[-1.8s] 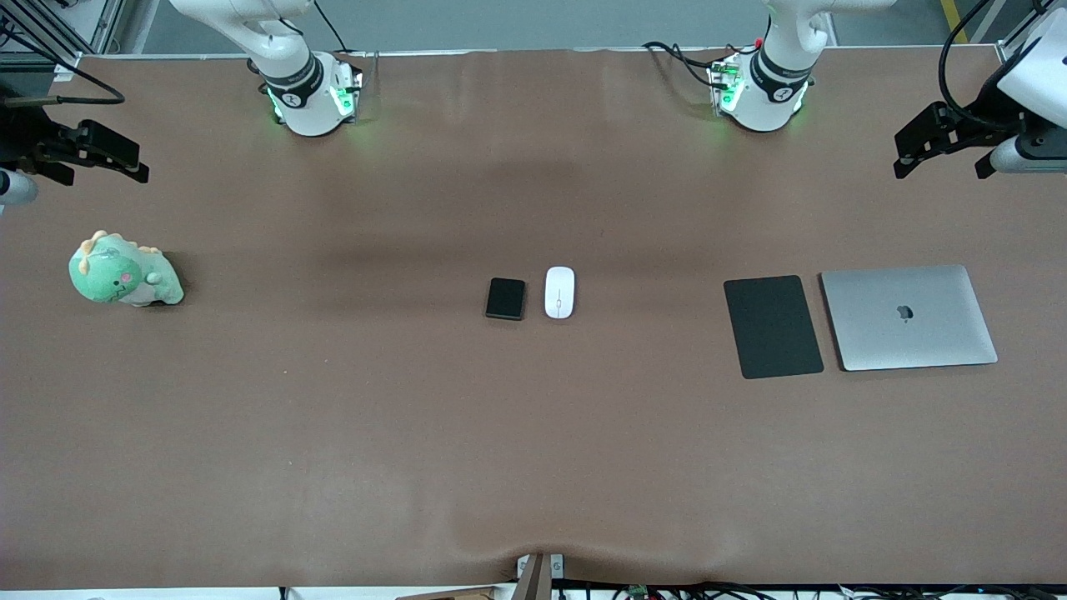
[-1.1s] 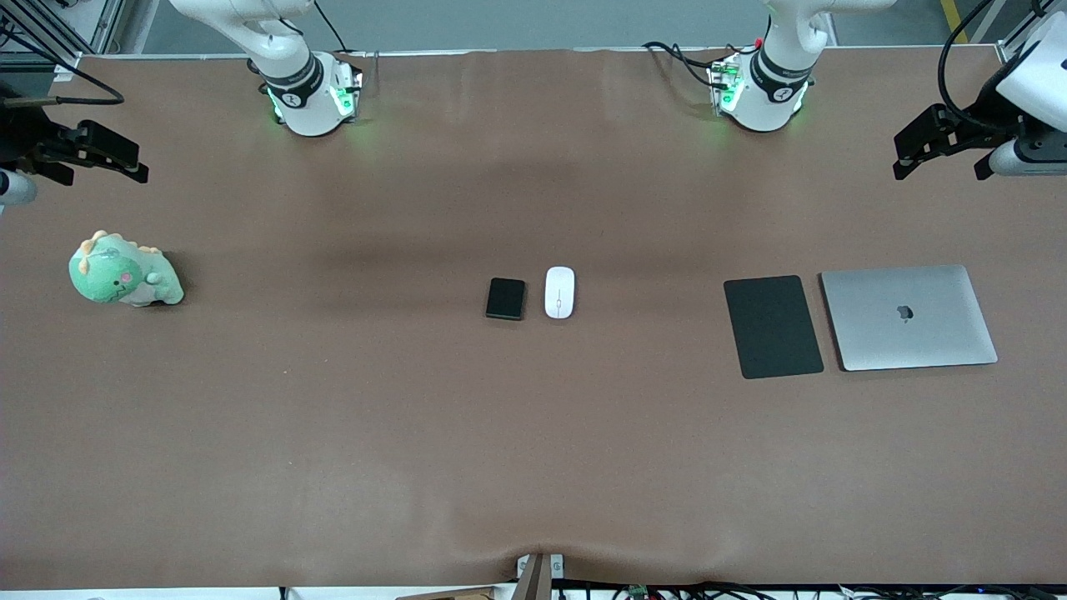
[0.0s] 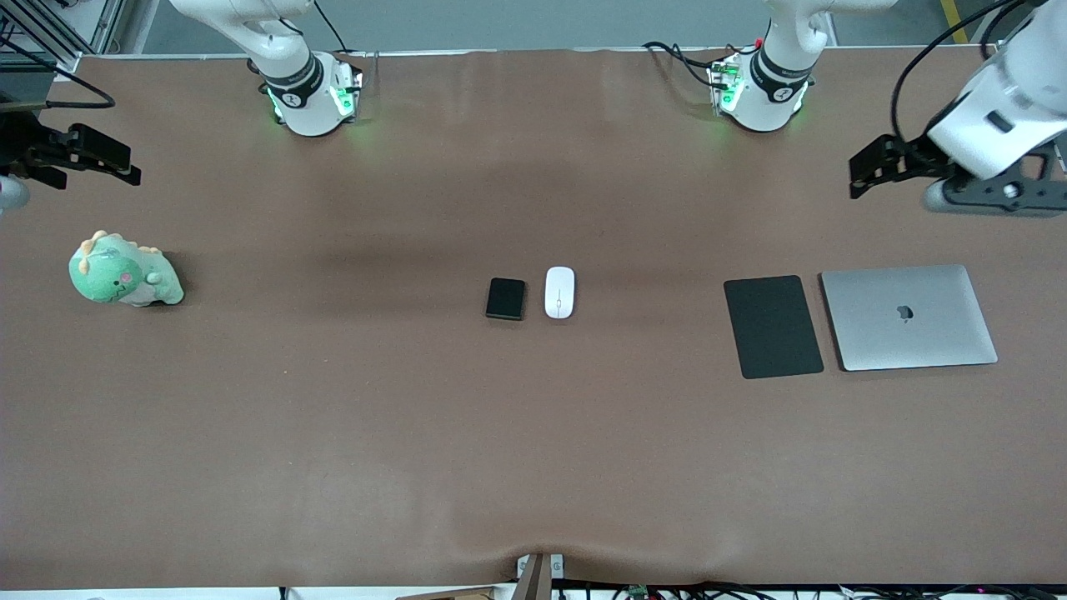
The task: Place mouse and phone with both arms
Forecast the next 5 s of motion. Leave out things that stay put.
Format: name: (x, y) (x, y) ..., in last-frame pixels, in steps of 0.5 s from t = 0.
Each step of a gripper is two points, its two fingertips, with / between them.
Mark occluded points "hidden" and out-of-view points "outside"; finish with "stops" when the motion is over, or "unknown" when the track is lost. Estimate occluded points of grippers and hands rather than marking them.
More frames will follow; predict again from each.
white computer mouse: (560, 292) (560, 292) (560, 292) hidden hidden hidden hidden hidden hidden (784, 335) (797, 329)
robot's left gripper: (852, 194)/(922, 198) (715, 235)/(776, 242) (617, 264)/(670, 270) (565, 282)/(612, 285) (545, 289)/(589, 289) (540, 286)/(579, 286) (547, 289)/(576, 289) (569, 306)/(597, 303) (656, 321)/(687, 315) (762, 337)/(793, 333) (788, 328)/(817, 327)
robot's right gripper: (70, 183)/(138, 179) (71, 184)/(139, 180) (71, 184)/(139, 180) (63, 187)/(130, 185) (76, 204)/(141, 199) (100, 226)/(161, 219) (143, 252)/(198, 243) (194, 267)/(247, 254) (272, 273)/(326, 269) (356, 283)/(409, 284) (412, 290)/(462, 292)

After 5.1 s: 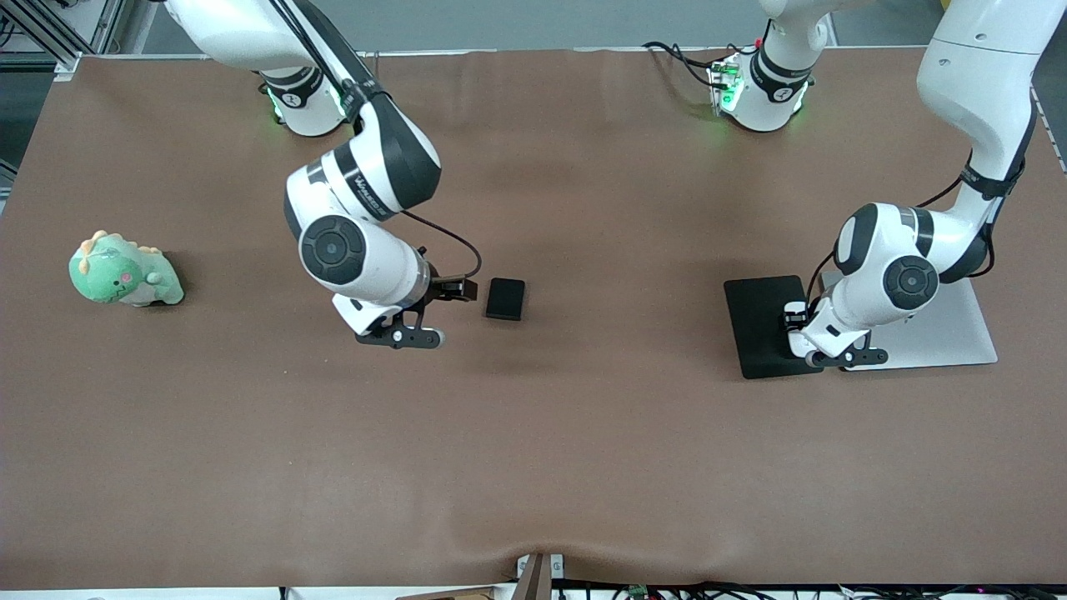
white computer mouse: (800, 328) (779, 332) stops
small black phone: (505, 298) (505, 298) (505, 298) (505, 298) (505, 298) (505, 298) (504, 298) (491, 300) (450, 301) (407, 299) (373, 297)
robot's left gripper: (787, 328)/(816, 326) (763, 329)/(791, 329) (756, 329)/(792, 329) (770, 334)/(817, 334) (835, 320)/(897, 318) (879, 304)/(950, 301) (892, 252)/(967, 249) (911, 239)/(986, 239) (909, 233)/(984, 234) stops
robot's right gripper: (416, 292)/(466, 294) (447, 295)/(495, 295) (472, 300)/(517, 300) (482, 295)/(525, 298) (484, 293)/(526, 296) (489, 293)/(530, 297) (494, 294)/(528, 297) (485, 291)/(519, 295) (431, 294)/(468, 300) (391, 291)/(428, 296) (355, 288)/(392, 294)

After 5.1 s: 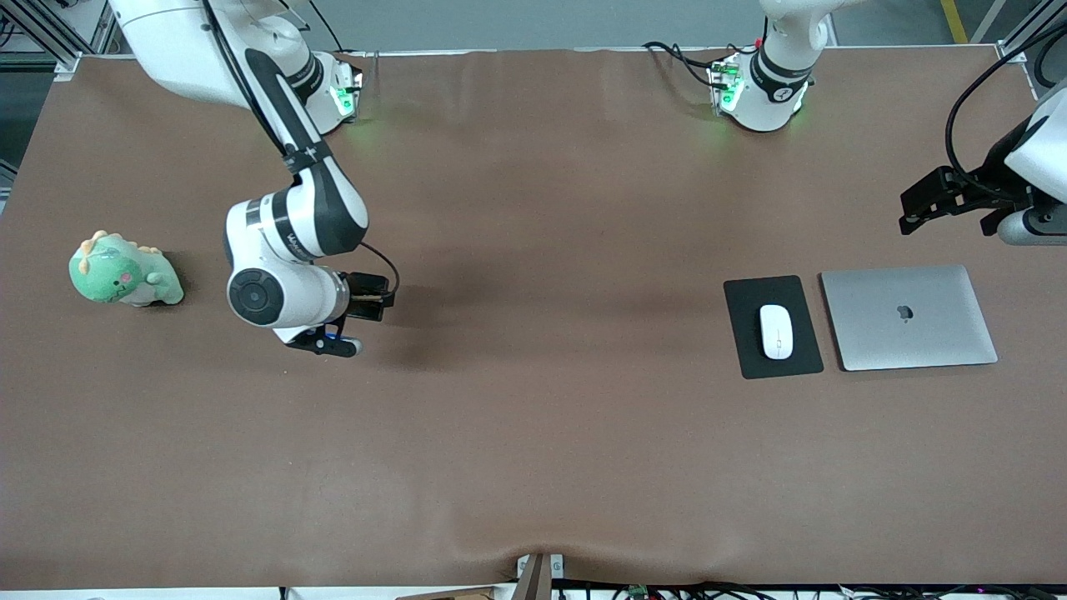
small black phone: (367, 297) (318, 302) (271, 298) (243, 293) stops
robot's left gripper: (906, 228)/(981, 229) (905, 228)/(980, 229) (905, 228)/(980, 229) (905, 228)/(980, 229) (906, 228)/(981, 229) (910, 219)/(986, 218) (907, 214)/(983, 210) (908, 214)/(984, 210) (908, 212)/(984, 208) (900, 214)/(976, 211) (894, 209)/(970, 206)
robot's right gripper: (350, 289)/(386, 295) (304, 296)/(339, 299) (256, 293)/(290, 295) (228, 289)/(262, 289) (229, 287)/(263, 287) (230, 286)/(263, 286) (225, 287)/(265, 286) (218, 298)/(259, 294) (209, 302)/(251, 297) (176, 298)/(221, 288) (127, 308)/(179, 295)

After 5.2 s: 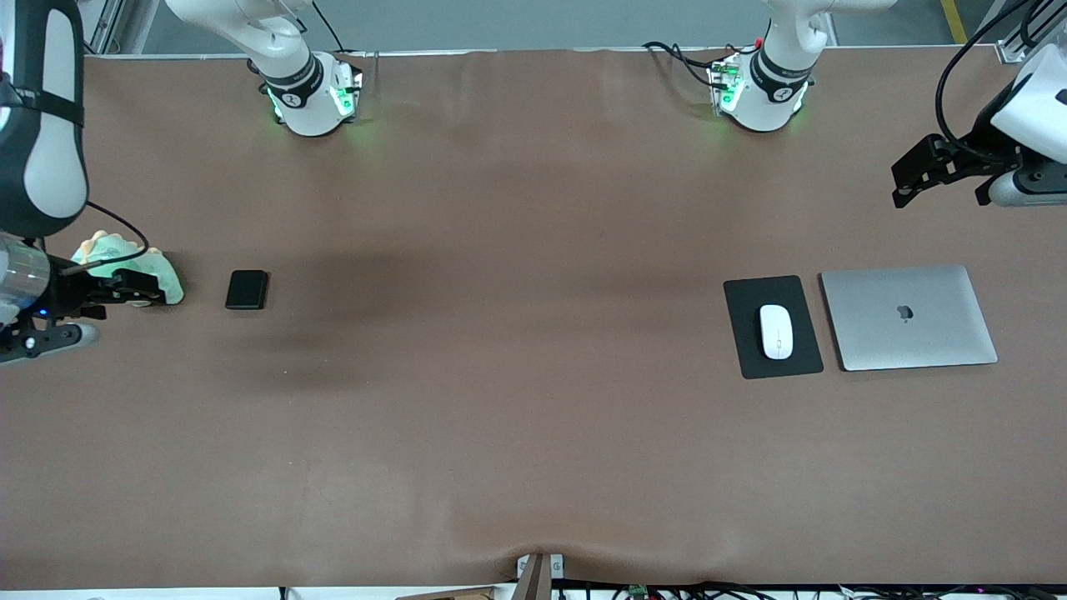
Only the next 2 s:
robot's left gripper: (899, 202)/(975, 200) (899, 199)/(975, 196) (896, 193)/(972, 190) (876, 178)/(953, 179) (863, 176)/(937, 178)
robot's right gripper: (107, 313)/(162, 298) (77, 302)/(137, 285) (54, 260)/(114, 253) (52, 211)/(116, 208) (53, 181)/(123, 183)

